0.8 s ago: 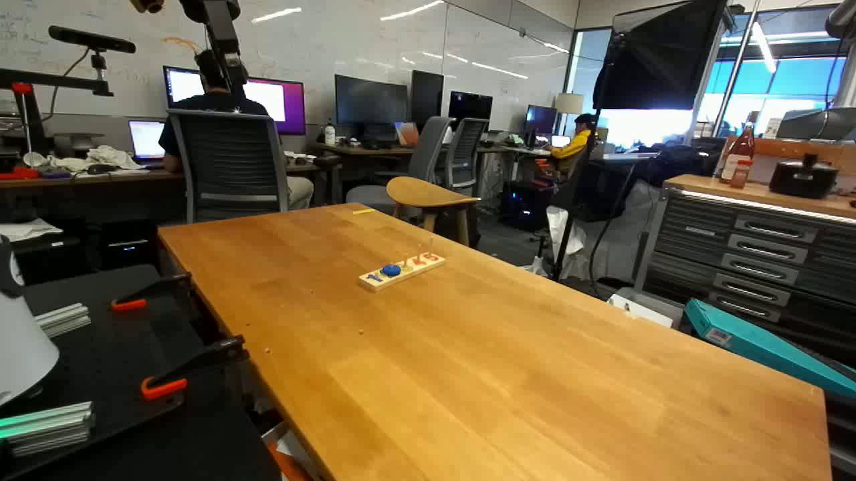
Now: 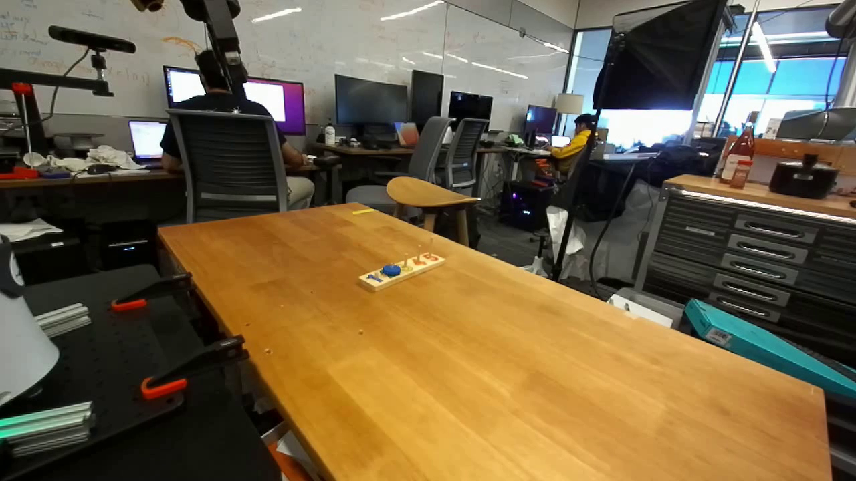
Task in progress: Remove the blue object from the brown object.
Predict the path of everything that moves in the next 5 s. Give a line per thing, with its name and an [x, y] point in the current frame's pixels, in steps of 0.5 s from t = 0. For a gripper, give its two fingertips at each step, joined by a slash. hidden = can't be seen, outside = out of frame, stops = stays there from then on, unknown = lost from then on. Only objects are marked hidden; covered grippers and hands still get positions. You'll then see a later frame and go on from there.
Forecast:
gripper: [242, 83]/[242, 98] [242, 83]/[242, 98] [248, 88]/[247, 102] [309, 80]/[302, 85] [328, 88]/[322, 94] [320, 140]/[304, 142] [352, 184]/[330, 180] [384, 222]/[361, 212] [401, 243]/[381, 230] [407, 256]/[389, 240] [408, 269]/[391, 252]

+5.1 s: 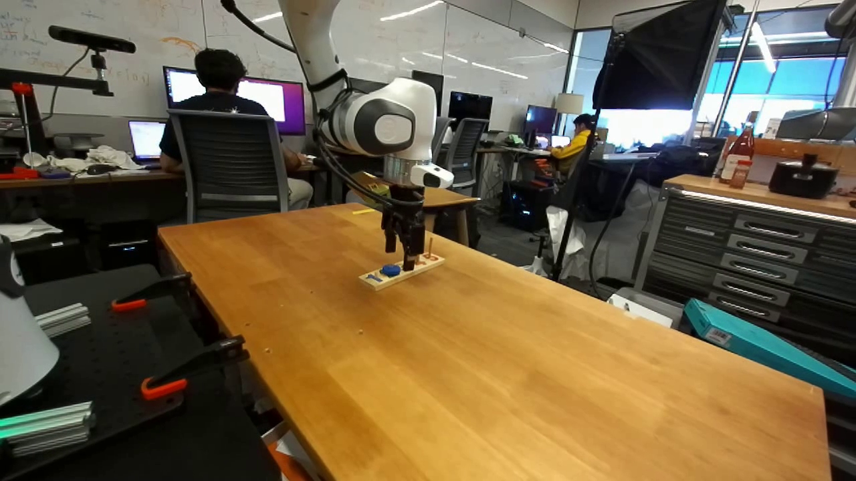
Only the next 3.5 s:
blue ring: [391, 270] [391, 270] [391, 270] [400, 269] [427, 263] [448, 262] [444, 285] [439, 307]
gripper: [408, 270]/[391, 253] [405, 275]/[388, 258] [400, 274]/[391, 266] [404, 270]/[397, 263] [424, 240]/[417, 233] [460, 274]/[454, 266] [447, 316]/[443, 305] [420, 254]/[411, 242]

